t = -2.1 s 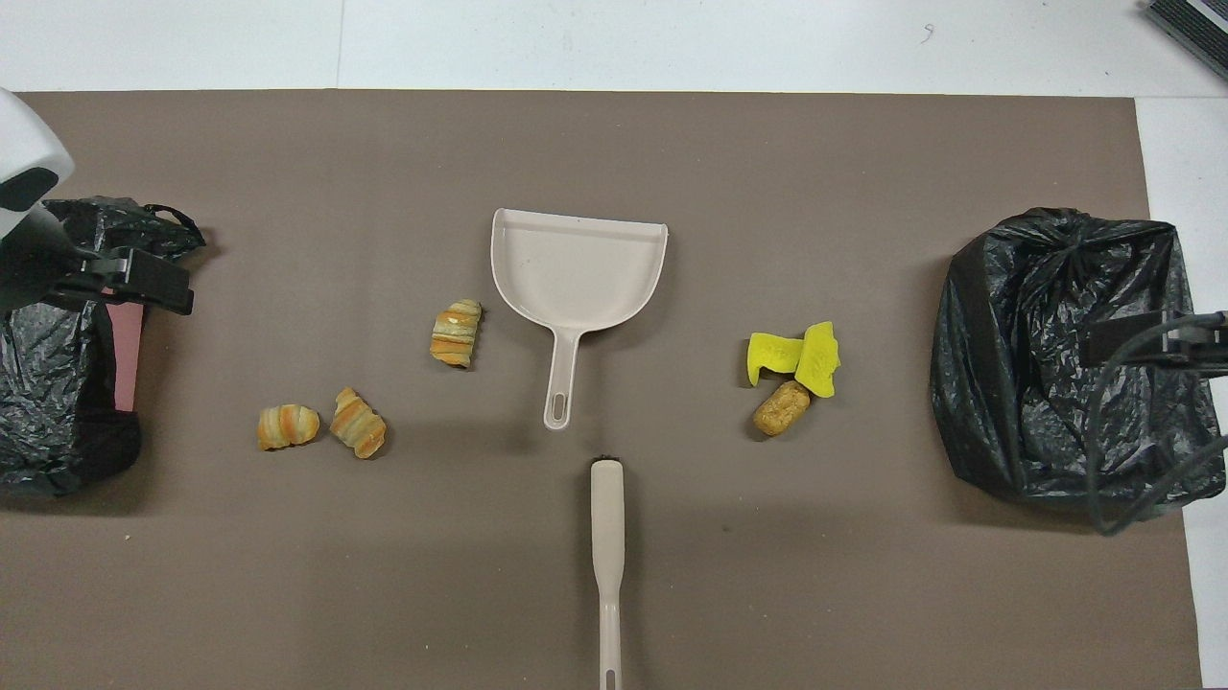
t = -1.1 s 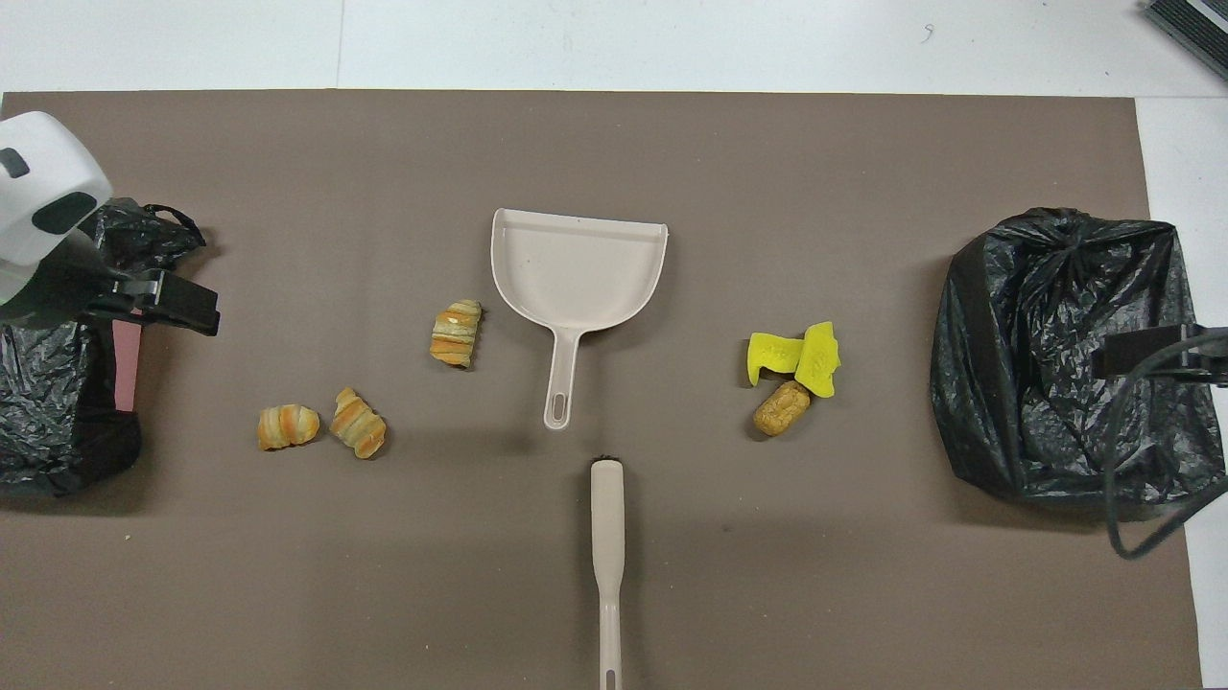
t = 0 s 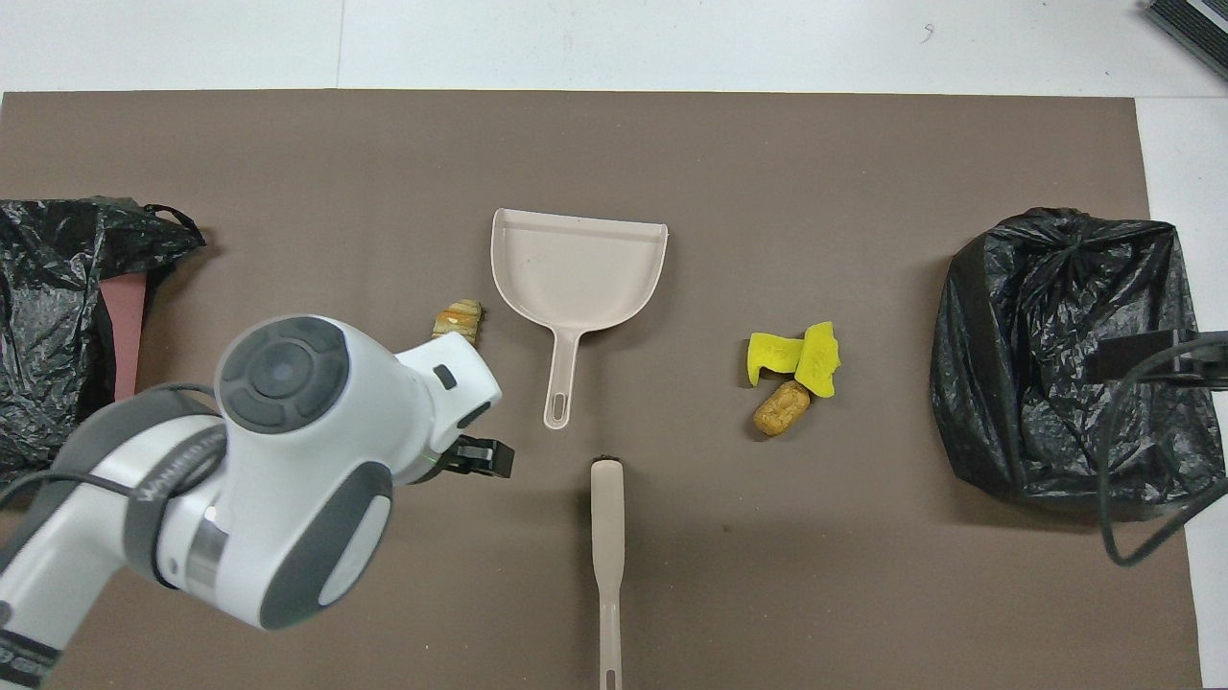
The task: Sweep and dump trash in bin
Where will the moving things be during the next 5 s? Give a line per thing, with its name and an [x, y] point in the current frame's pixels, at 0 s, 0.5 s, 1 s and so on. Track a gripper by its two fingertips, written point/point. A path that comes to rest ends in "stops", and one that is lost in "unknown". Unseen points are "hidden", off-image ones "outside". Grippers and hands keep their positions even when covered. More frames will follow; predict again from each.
beige dustpan: [576, 288] [576, 288] [576, 288] [576, 288] [576, 288] [576, 288] [576, 288] [576, 288] [576, 288] [573, 287] [552, 279]
beige hand brush: [608, 567] [608, 567] [608, 567] [608, 567] [616, 570] [547, 564] [448, 506] [334, 464] [243, 450] [276, 462] [365, 432]
striped croissant piece: hidden [288, 426] [288, 426] [288, 426] [288, 426] [288, 426] [288, 426] hidden [288, 426] [306, 423] [394, 401]
striped croissant piece: hidden [357, 424] [357, 424] [357, 424] [357, 424] [357, 424] [357, 424] [357, 424] [357, 424] [368, 421] [439, 402]
robot's left gripper: [485, 459]/[404, 447] [610, 562]/[535, 552] [642, 604]/[567, 593] [646, 618]/[573, 607] [632, 611]/[601, 607] [568, 609]/[547, 608] [465, 534]/[442, 538] [363, 475]/[340, 483] [258, 478]/[237, 486] [295, 492]/[275, 498] [387, 462]/[368, 466]
robot's right gripper: [1216, 375]/[1099, 368] [1217, 380]/[1100, 373] [1223, 405]/[1105, 398] [1201, 410]/[1085, 405] [1165, 418]/[1056, 414] [1095, 398]/[991, 401] [921, 371]/[826, 360] [719, 362]/[641, 348] [613, 362]/[541, 350] [596, 371]/[541, 365] [578, 372]/[555, 376]

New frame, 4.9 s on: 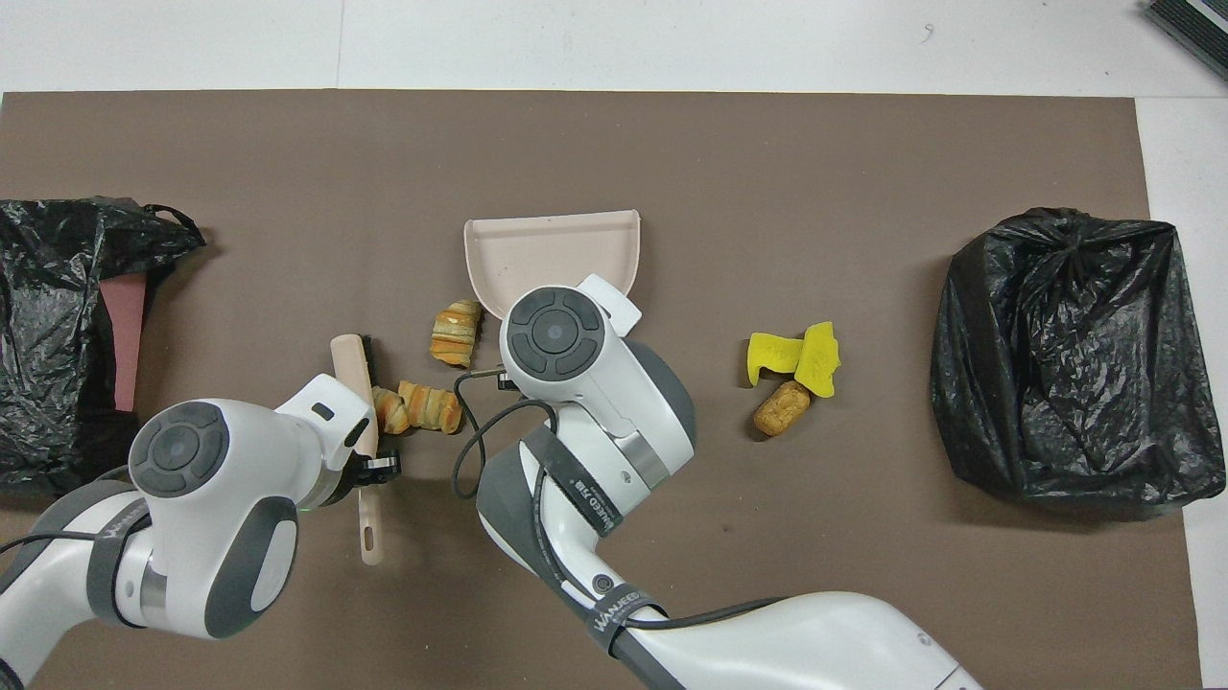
beige dustpan: [555, 286] [577, 272] [590, 308] [570, 363] [577, 377] [586, 368] [646, 320] [844, 283] [1075, 318] [1158, 374] [1201, 402]
beige hand brush: [361, 441] [356, 390] [354, 380] [376, 396] [472, 429] [487, 427] [436, 404] [484, 457] [550, 520] stops
striped croissant piece: [455, 333] [455, 333] [455, 333] [455, 333] [545, 347] [577, 341] [647, 292] [837, 255] [1056, 290] [1131, 342] [1117, 369]
striped croissant piece: [388, 408] [408, 379] [412, 375] [420, 377] [517, 413] [555, 409] [611, 361] [788, 328] [1012, 365] [1096, 417] [1092, 441]
striped croissant piece: [432, 406] [456, 391] [460, 392] [465, 393] [561, 411] [597, 401] [661, 359] [849, 334] [1077, 367] [1160, 408] [1145, 433]
robot's left gripper: [381, 470]/[362, 473] [388, 416]/[368, 420] [337, 408]/[317, 412] [369, 427]/[350, 428] [479, 461]/[460, 460] [502, 459]/[483, 459] [438, 432]/[418, 435] [506, 489]/[486, 493] [571, 554]/[551, 558] [572, 522]/[522, 531] [494, 405]/[422, 423]
robot's right gripper: [575, 377]/[551, 379] [642, 340]/[623, 354] [721, 339]/[712, 362] [684, 379]/[680, 402] [684, 384]/[680, 408] [686, 384]/[681, 407] [753, 344]/[745, 368] [996, 327]/[984, 355] outside outside outside

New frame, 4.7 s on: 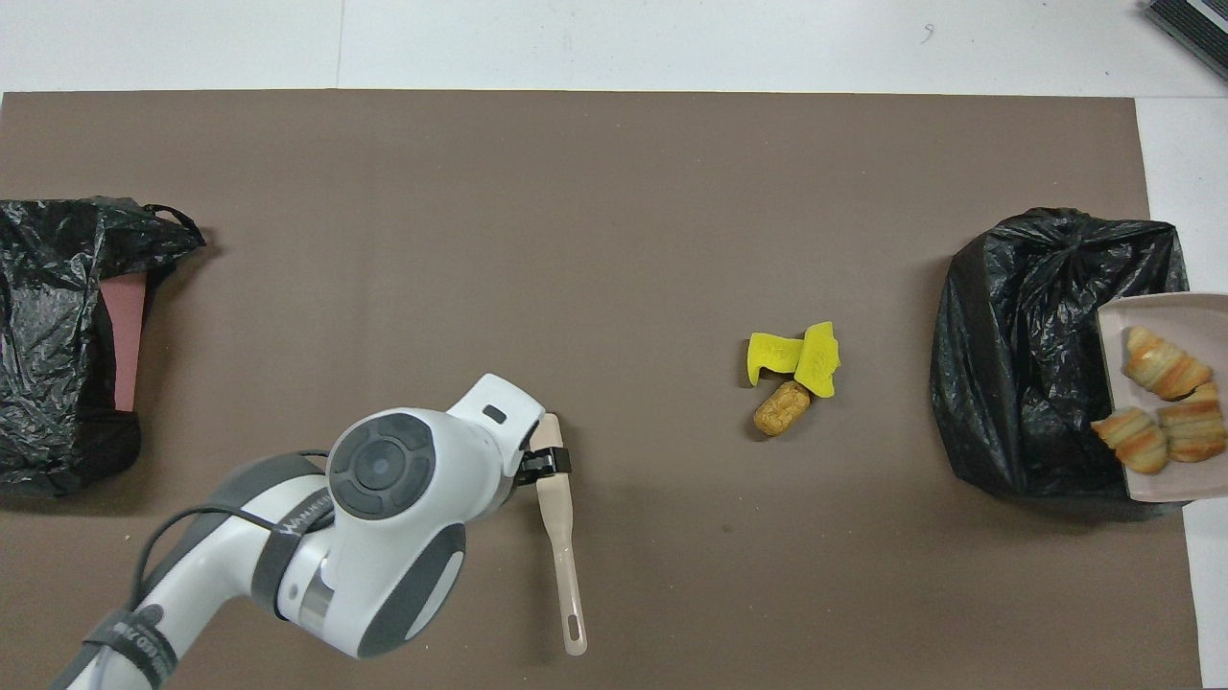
beige dustpan: [1193, 399] [1207, 404] [1222, 422] [1076, 330] [881, 263] [707, 240] [590, 236] [550, 239] stops
striped croissant piece: [1163, 364] [1084, 372] [1071, 374] [1071, 374] hidden hidden [1071, 374] stops
striped croissant piece: [1132, 439] [1063, 442] [1051, 443] [1051, 443] hidden hidden [1051, 443] stops
striped croissant piece: [1195, 426] [1108, 439] [1094, 441] [1094, 441] hidden hidden [1094, 441] stops
robot's left gripper: [550, 466]/[478, 482] [441, 371]/[368, 388] [308, 334]/[227, 343] [200, 313]/[108, 312] [178, 290]/[80, 286] [180, 296]/[82, 290] [182, 301]/[85, 295] [189, 302]/[91, 295] [251, 305]/[158, 292] [391, 289]/[307, 279] [509, 289]/[432, 283]
robot's right gripper: outside outside outside outside [966, 377]/[935, 390] [727, 345]/[700, 348] [579, 337]/[555, 337] [568, 323]/[528, 323] [586, 366]/[508, 371] [600, 510]/[523, 521] [607, 581]/[535, 596]

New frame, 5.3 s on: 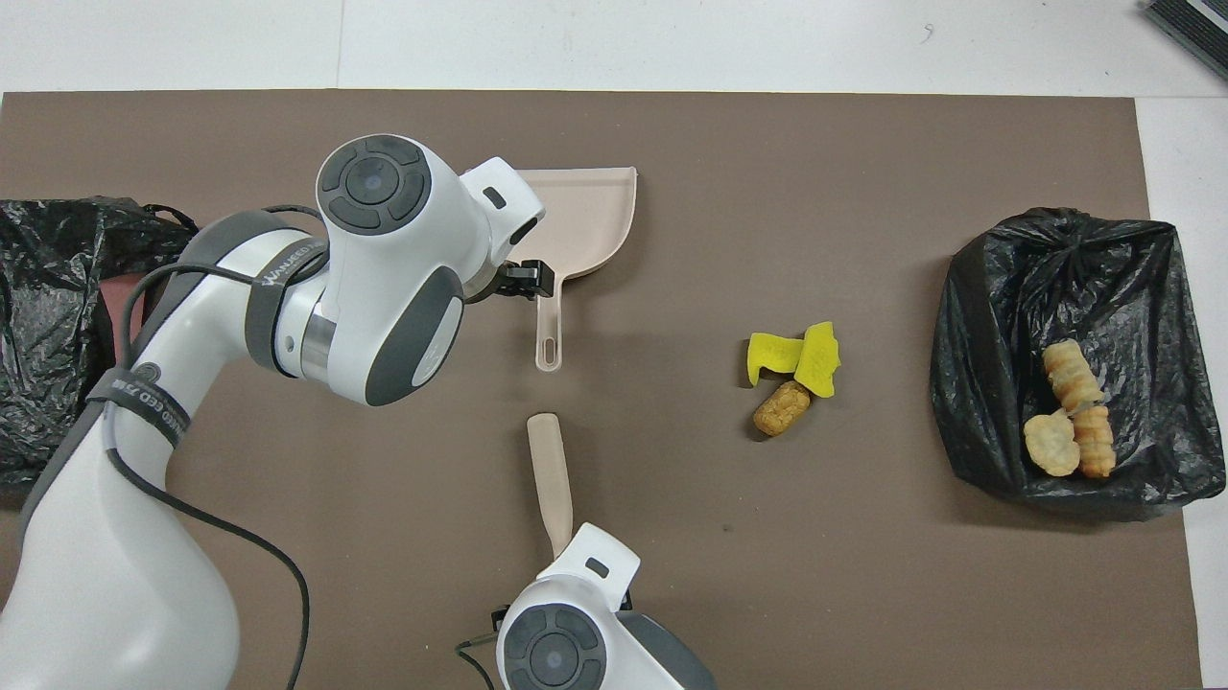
beige dustpan: [549, 240] [549, 240] [549, 240] [526, 226] [506, 226] [519, 267] [541, 315] [579, 377] [600, 406] [605, 405] [596, 383]
beige hand brush: [556, 523] [565, 513] [585, 489] [717, 445] [824, 414] [851, 420] [858, 427] [826, 438] [734, 449] [673, 449] [713, 431]
yellow sponge piece: [773, 355] [773, 355] [773, 355] [773, 355] [773, 355] [773, 355] [763, 356] [733, 361] [635, 369] [587, 373] [586, 364]
yellow sponge piece: [819, 358] [819, 358] [819, 358] [819, 358] [819, 358] [818, 358] [807, 360] [777, 366] [685, 379] [616, 386] [631, 357]
brown potato-like nugget: [781, 406] [781, 406] [781, 406] [781, 406] [781, 406] [781, 406] [777, 410] [765, 422] [702, 441] [589, 443] [577, 420]
robot's left gripper: [530, 288]/[456, 285] [579, 314]/[517, 312] [560, 309]/[531, 308] [531, 289]/[507, 288] [475, 288]/[451, 279] [450, 304]/[434, 287] [442, 362]/[434, 339] [485, 401]/[483, 377] [512, 430]/[509, 405] [519, 433]/[517, 409] [505, 408]/[501, 384]
robot's right gripper: [598, 590]/[536, 604] [580, 583]/[559, 588] [606, 552]/[584, 556] [740, 508]/[717, 510] [874, 467]/[851, 467] [936, 468]/[913, 471] [875, 492]/[853, 495] [849, 501]/[828, 504] [778, 507]/[758, 510] [679, 523]/[659, 527] [757, 497]/[734, 501]

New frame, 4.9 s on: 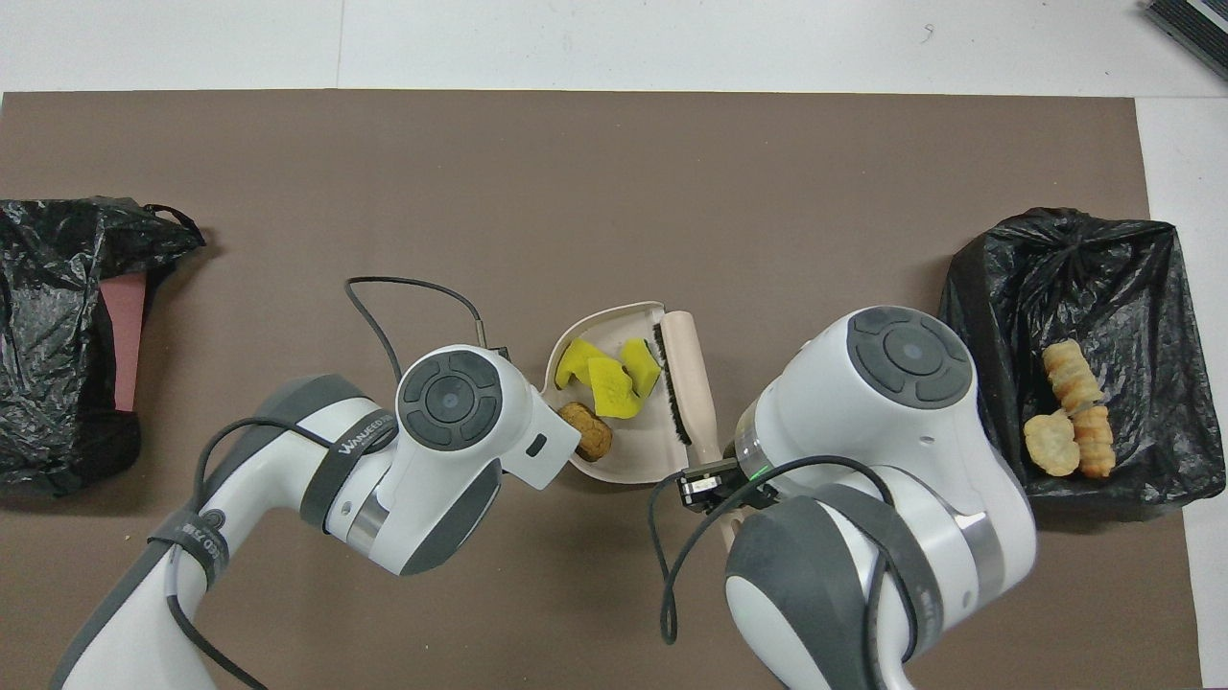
beige dustpan: [601, 393] [586, 357] [535, 314] [462, 281] [336, 276] [175, 296] [41, 326] [8, 341] [4, 313] hidden hidden
beige hand brush: [698, 426] [749, 446] [668, 504] [594, 526] stops
yellow sponge piece: [593, 372] [568, 344] [516, 302] [446, 272] [319, 268] [159, 288] [26, 330] hidden hidden [16, 314] [19, 302]
yellow sponge piece: [639, 366] [612, 332] [558, 285] [491, 254] [365, 249] [207, 269] [55, 300] hidden hidden hidden [58, 366]
brown potato-like nugget: [583, 429] [561, 397] [512, 356] [443, 331] [315, 330] [156, 351] hidden hidden hidden hidden [10, 372]
robot's left gripper: [513, 420]/[509, 396] [485, 389]/[480, 366] [429, 353]/[423, 330] [347, 326]/[341, 302] [216, 322]/[213, 297] [49, 337]/[47, 309] outside outside outside outside outside
robot's right gripper: [735, 498]/[713, 502] [785, 524]/[760, 528] [690, 582]/[666, 584] [607, 600]/[584, 600] [597, 596]/[576, 597] [608, 589]/[561, 592] [630, 522]/[553, 522] [725, 404]/[645, 393] [866, 332]/[786, 319] [1026, 291]/[934, 279] [1194, 315]/[1082, 306]

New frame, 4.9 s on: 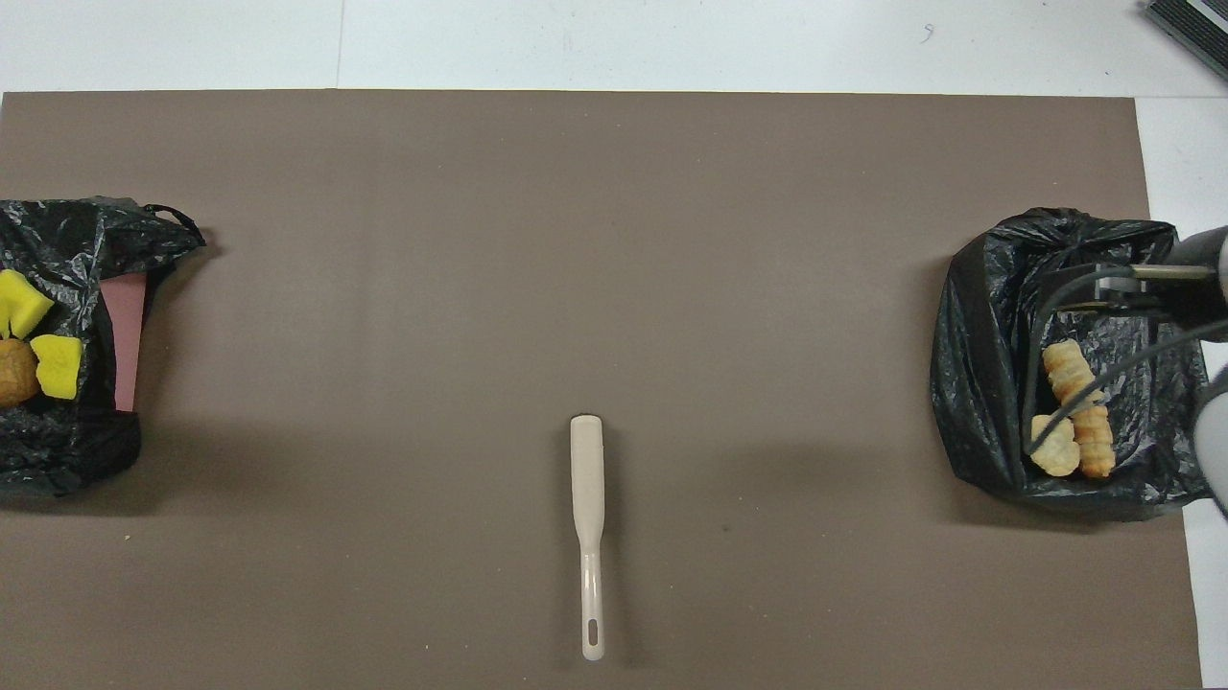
beige dustpan: hidden hidden [10, 326] [125, 267] [322, 234] [439, 227] [538, 235] [569, 255] stops
robot's left gripper: outside outside outside outside [264, 329]/[235, 315] [425, 326]/[396, 320] [537, 322]/[512, 320] [576, 327]/[551, 327] [568, 298]/[495, 301] [454, 250]/[377, 256] [312, 244]/[229, 239]
robot's right gripper: [1153, 307]/[1047, 299] outside/[1133, 327] outside/[1148, 327] outside/[1171, 342] outside/[1176, 352] stops

